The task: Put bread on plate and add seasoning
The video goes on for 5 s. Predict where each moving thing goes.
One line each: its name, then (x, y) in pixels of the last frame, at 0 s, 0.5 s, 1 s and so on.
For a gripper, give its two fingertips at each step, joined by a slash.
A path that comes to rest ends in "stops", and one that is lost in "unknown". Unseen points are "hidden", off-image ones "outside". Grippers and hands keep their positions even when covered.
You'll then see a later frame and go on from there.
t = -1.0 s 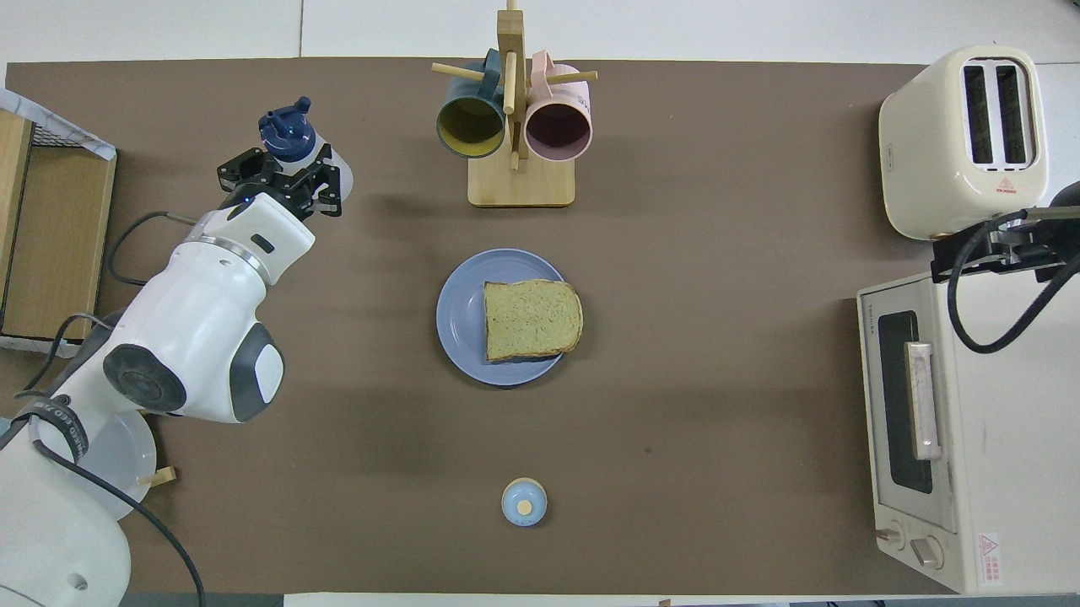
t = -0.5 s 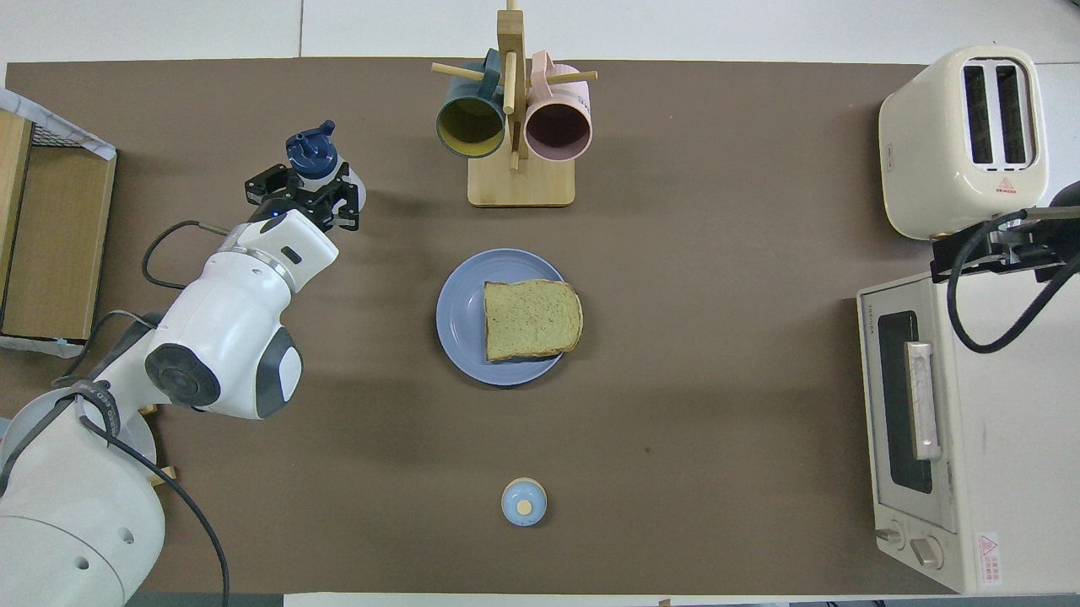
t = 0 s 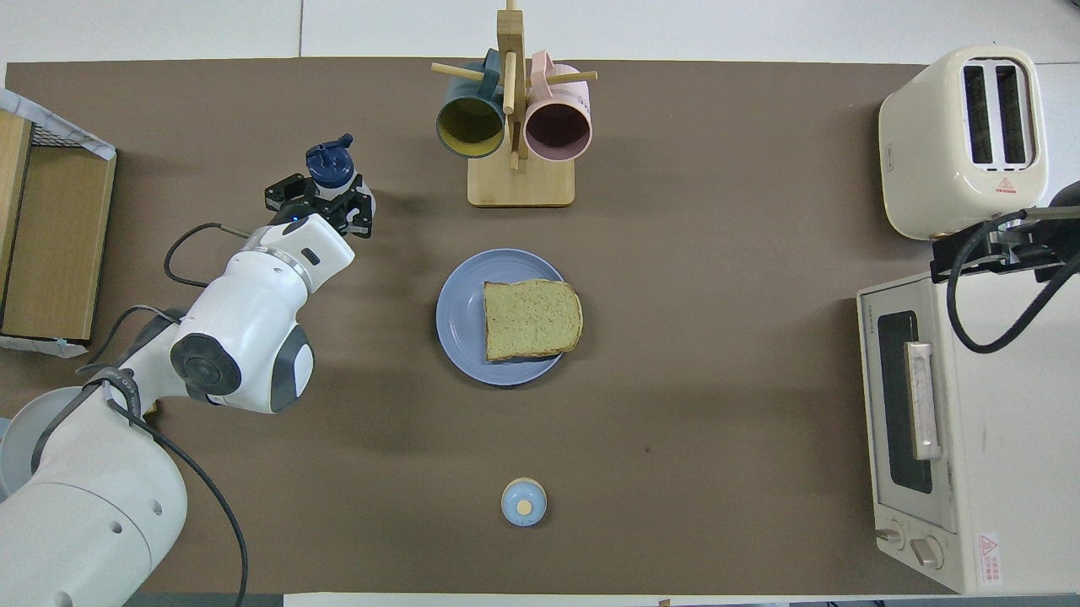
robot's left gripper: (355, 175)/(331, 167) (356, 175)/(332, 168) (364, 181)/(321, 168) (370, 195)/(310, 177) (370, 213)/(311, 196) (360, 232)/(299, 214) (342, 245)/(276, 227) (306, 256)/(232, 236) (265, 250)/(181, 227) (209, 275)/(114, 250) (139, 313)/(47, 302)

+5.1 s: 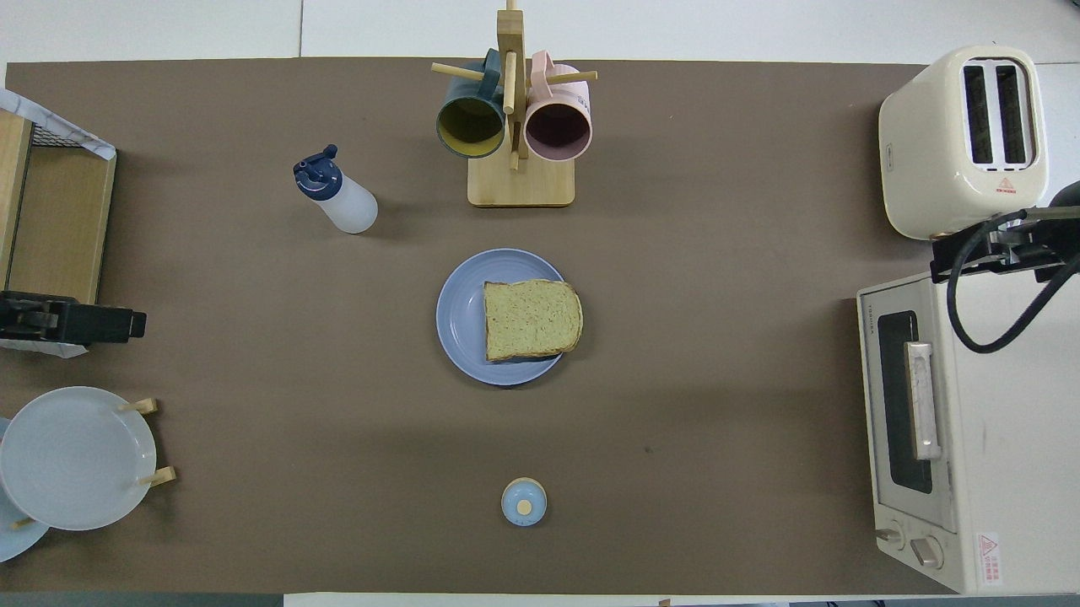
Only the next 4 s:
robot's left gripper: (134, 319)/(42, 309) (124, 336)/(35, 331) (103, 314)/(9, 309) (90, 290)/outside (109, 279)/(15, 275) (125, 275)/(34, 271) (109, 274)/(12, 268) stops

